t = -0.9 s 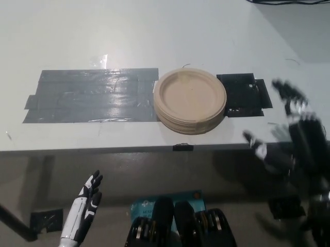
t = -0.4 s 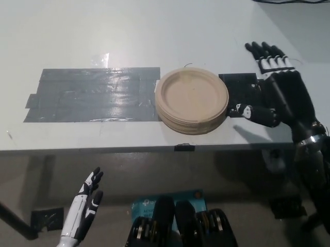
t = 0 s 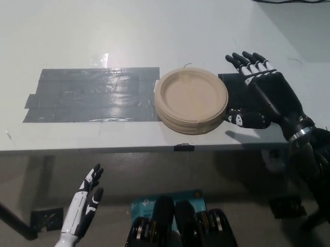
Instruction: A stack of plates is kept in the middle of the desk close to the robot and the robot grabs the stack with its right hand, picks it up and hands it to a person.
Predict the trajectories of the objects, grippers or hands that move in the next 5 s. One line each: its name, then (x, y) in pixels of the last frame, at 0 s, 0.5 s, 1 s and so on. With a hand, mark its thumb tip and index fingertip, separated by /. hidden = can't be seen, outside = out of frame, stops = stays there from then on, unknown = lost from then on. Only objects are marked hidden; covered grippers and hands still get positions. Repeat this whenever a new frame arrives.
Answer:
stack of beige plates: (191, 101) (191, 101) (191, 101) (191, 101) (191, 101) (188, 100) (183, 94) (184, 80) (191, 80) (191, 82) (187, 51)
left robot hand: (102, 188)/(99, 164) (102, 186)/(99, 162) (102, 184)/(100, 159) (102, 184)/(100, 159) (102, 184)/(100, 159) (102, 183)/(101, 158) (102, 182)/(100, 157) (102, 179)/(100, 154) (102, 178)/(101, 153) stops
right robot hand: (223, 117)/(226, 57) (224, 123)/(221, 66) (220, 128)/(211, 74) (210, 135)/(197, 85) (203, 135)/(193, 88) (199, 133)/(190, 90) (191, 126)/(180, 89) (187, 111)/(175, 82) (192, 111)/(181, 82) (190, 115)/(181, 86) (186, 91)/(178, 57)

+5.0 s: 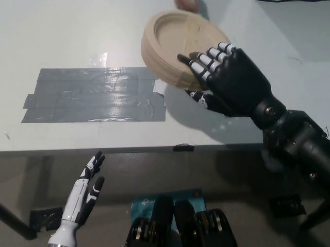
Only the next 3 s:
stack of beige plates: (187, 50) (187, 59) (186, 36) hidden hidden hidden hidden
left robot hand: (102, 177)/(101, 151) (102, 178)/(101, 152) (102, 180)/(101, 155) (103, 181)/(101, 156) (103, 181)/(101, 155) (103, 181)/(101, 155) (103, 183)/(102, 158)
right robot hand: (186, 91)/(178, 56) (184, 93)/(177, 63) (186, 84)/(178, 43) (180, 92)/(172, 39) (181, 120)/(176, 56) (224, 196)/(231, 125) (222, 225)/(250, 171)
human hand: (190, 7)/(178, 6) (184, 34)/(165, 27) (183, 14)/(168, 10) outside outside outside outside

